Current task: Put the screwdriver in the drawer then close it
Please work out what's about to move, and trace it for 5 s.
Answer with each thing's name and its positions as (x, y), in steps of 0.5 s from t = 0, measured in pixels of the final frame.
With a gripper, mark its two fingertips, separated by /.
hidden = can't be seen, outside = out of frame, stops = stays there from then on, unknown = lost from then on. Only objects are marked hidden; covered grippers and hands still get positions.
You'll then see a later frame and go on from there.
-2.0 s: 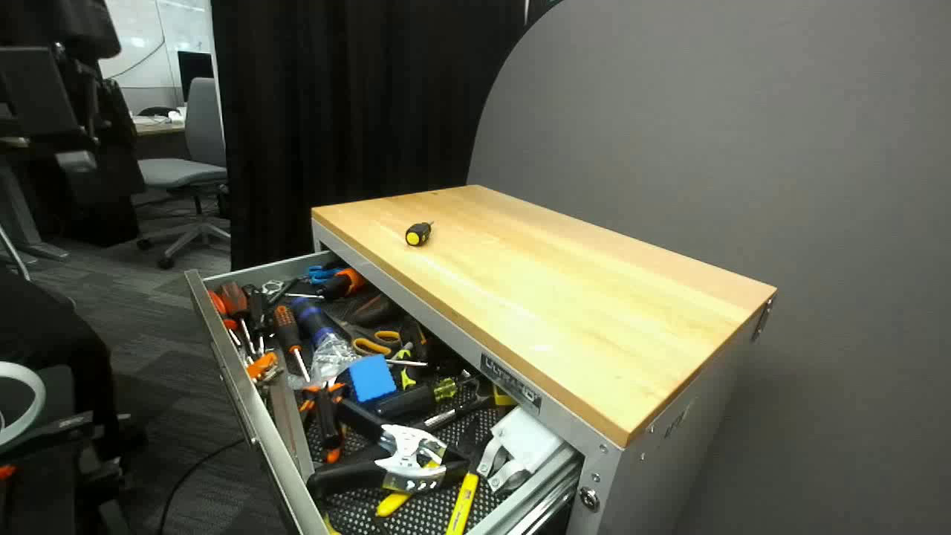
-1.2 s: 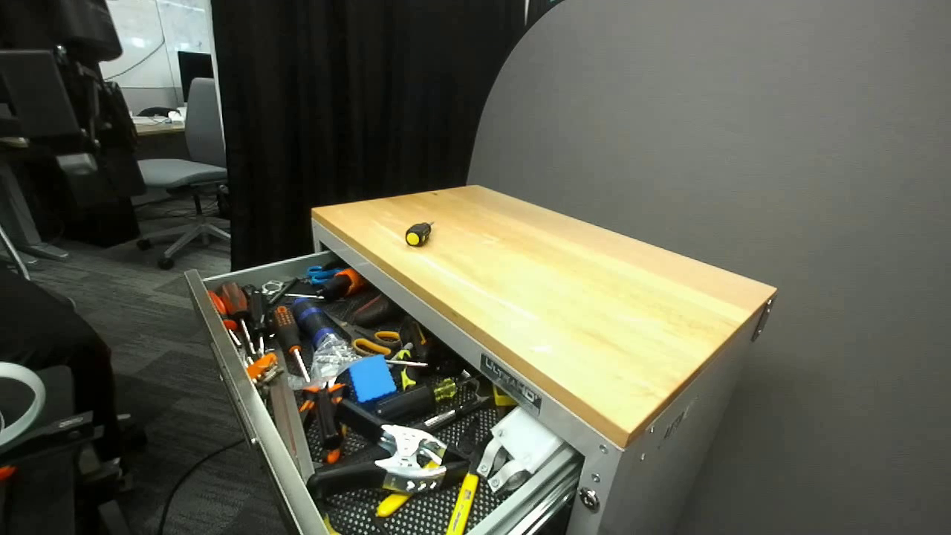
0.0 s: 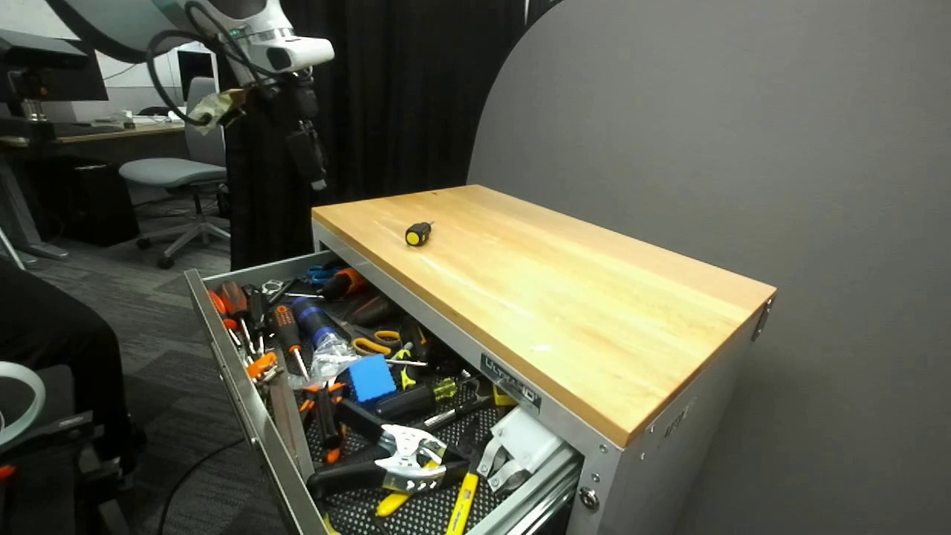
black and yellow stubby screwdriver: (419, 233) (419, 233) (419, 233) (419, 233) (416, 231) (407, 231) (395, 236) (364, 264) (376, 314) (377, 325) (377, 325)
gripper: (329, 203)/(329, 189) (385, 232)/(381, 219) (413, 209)/(410, 198) (435, 211)/(430, 208) (443, 235)/(438, 231) (435, 235)/(433, 234) (421, 241)/(421, 241) (399, 262)/(399, 261) (360, 309)/(364, 307) (341, 323)/(349, 308) (324, 320)/(314, 293)

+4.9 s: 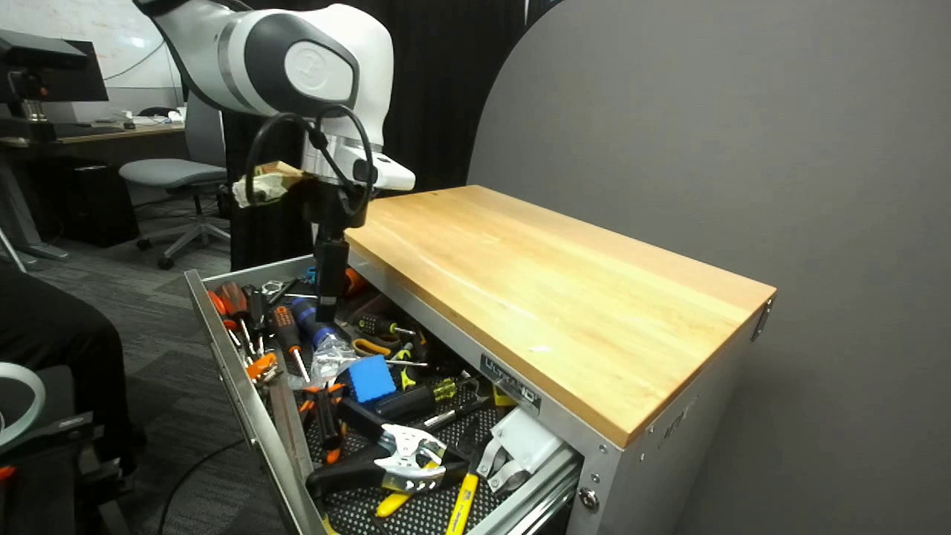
metal tool drawer: (371, 398) (371, 398) (371, 398) (371, 398) (371, 398) (371, 398) (371, 398) (372, 398) (383, 395) (404, 391) (425, 386)
gripper: (326, 321)/(323, 297) (302, 313)/(278, 277) (295, 315)/(271, 276) (309, 344)/(283, 299) (303, 438)/(284, 374) (282, 531)/(267, 446) outside/(249, 511) outside (284, 533)/(283, 531) (327, 479)/(326, 477) (373, 416)/(372, 414)

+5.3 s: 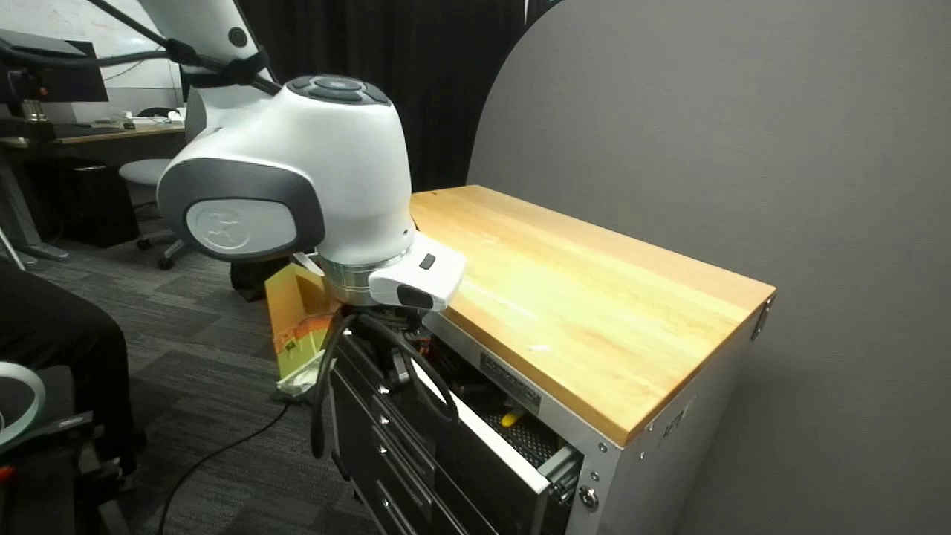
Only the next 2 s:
metal tool drawer: (437, 383) (449, 380) (458, 379) stops
gripper: (396, 392)/(395, 390) (417, 372)/(416, 370) (427, 366)/(426, 365) (412, 360)/(403, 347) (370, 342)/(336, 307)

